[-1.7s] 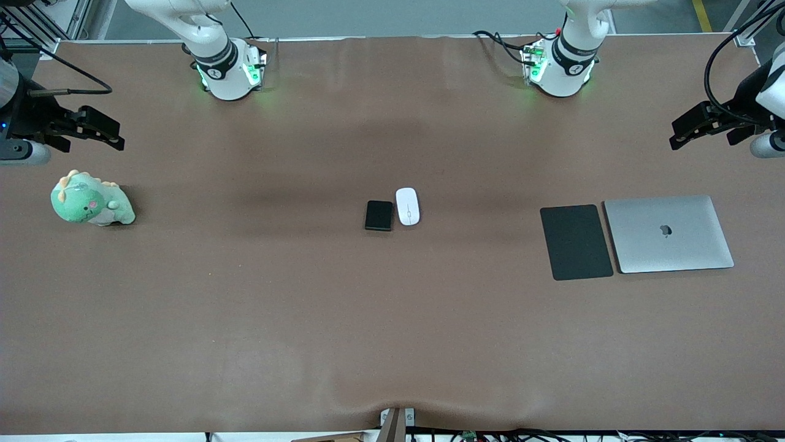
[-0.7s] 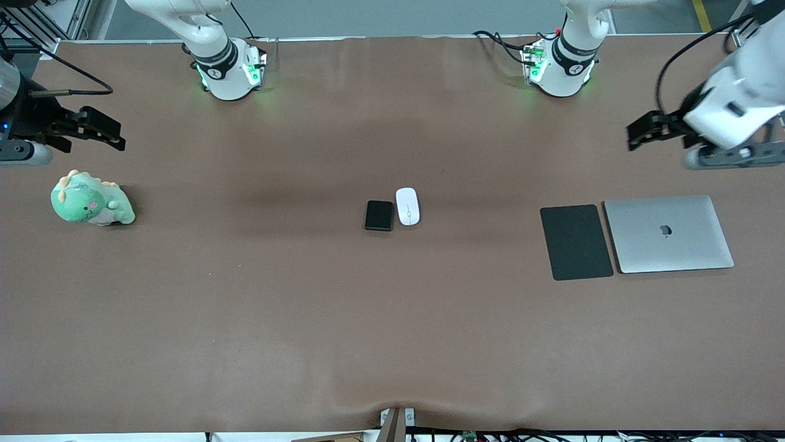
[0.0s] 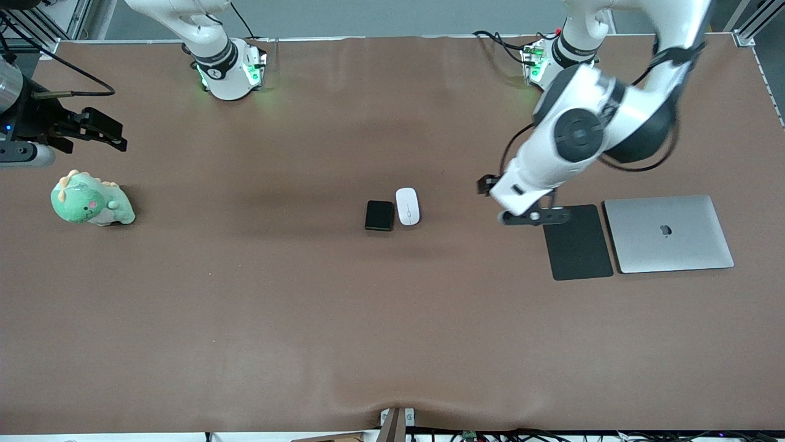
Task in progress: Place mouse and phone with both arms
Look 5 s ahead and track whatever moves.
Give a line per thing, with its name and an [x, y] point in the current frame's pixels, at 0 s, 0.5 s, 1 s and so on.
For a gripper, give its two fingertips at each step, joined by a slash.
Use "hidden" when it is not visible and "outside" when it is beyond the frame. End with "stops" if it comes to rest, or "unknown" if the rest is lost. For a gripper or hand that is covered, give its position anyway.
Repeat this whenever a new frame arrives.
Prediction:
white computer mouse: [407, 206] hidden hidden hidden hidden hidden hidden hidden hidden hidden [605, 225]
robot's left gripper: [489, 193]/[529, 191] [425, 212]/[458, 208] [394, 217]/[425, 210] [397, 220]/[427, 213] [395, 216]/[424, 209] [397, 214]/[421, 208] [403, 216]/[422, 211] [432, 223]/[453, 217] [490, 231]/[512, 224] [563, 238]/[587, 232] [597, 234]/[619, 230]
robot's right gripper: [75, 149]/[124, 147] [77, 149]/[126, 147] [79, 149]/[128, 147] [118, 149]/[166, 146] [170, 157]/[218, 154] [216, 155]/[260, 151] [242, 157]/[285, 150] [272, 159]/[314, 155] [329, 178]/[368, 173] [351, 192]/[387, 187] [359, 202]/[392, 197]

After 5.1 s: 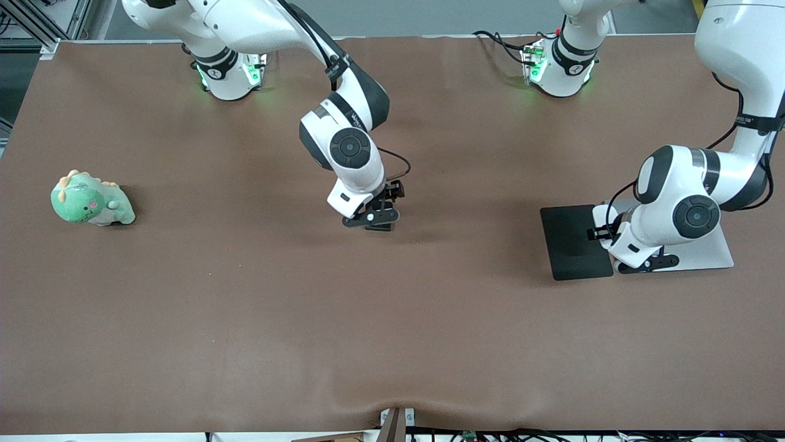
white computer mouse: [605, 225] [598, 225] [592, 230] [587, 237] stops
black folded phone: [379, 215] [379, 215] [379, 215] [379, 215] [379, 215] [379, 215] [379, 215] [379, 215] [371, 218] [313, 231] [221, 247]
robot's left gripper: [596, 234]/[618, 230] [587, 232]/[608, 229] [586, 242]/[606, 239] [573, 248]/[593, 246] [574, 256]/[606, 252] [625, 238]/[669, 231] [666, 206]/[718, 197] [670, 172]/[727, 161] [664, 168]/[720, 158] [670, 156]/[727, 147] [662, 154]/[718, 145]
robot's right gripper: [359, 203]/[392, 199] [353, 210]/[385, 207] [353, 209]/[385, 207] [356, 213]/[388, 210] [360, 218]/[391, 217] [361, 222]/[392, 221] [362, 223]/[392, 222] [364, 224]/[390, 224] [358, 228]/[384, 228] [298, 239]/[329, 242] [194, 259]/[224, 265]

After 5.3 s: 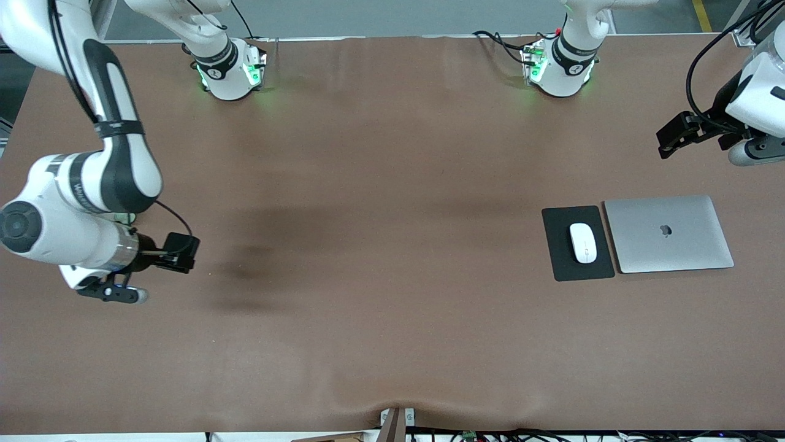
black folded phone: [179, 252] [139, 254] [146, 250] [154, 245] [152, 240] stops
robot's right gripper: [161, 260]/[190, 264] [121, 264]/[149, 266] [140, 261]/[166, 263] [140, 252]/[164, 255] [139, 247]/[163, 247] [136, 242]/[160, 242] [132, 241]/[160, 242] [107, 258]/[141, 256] [94, 246]/[134, 242] [79, 183]/[125, 180] [42, 150]/[92, 149]

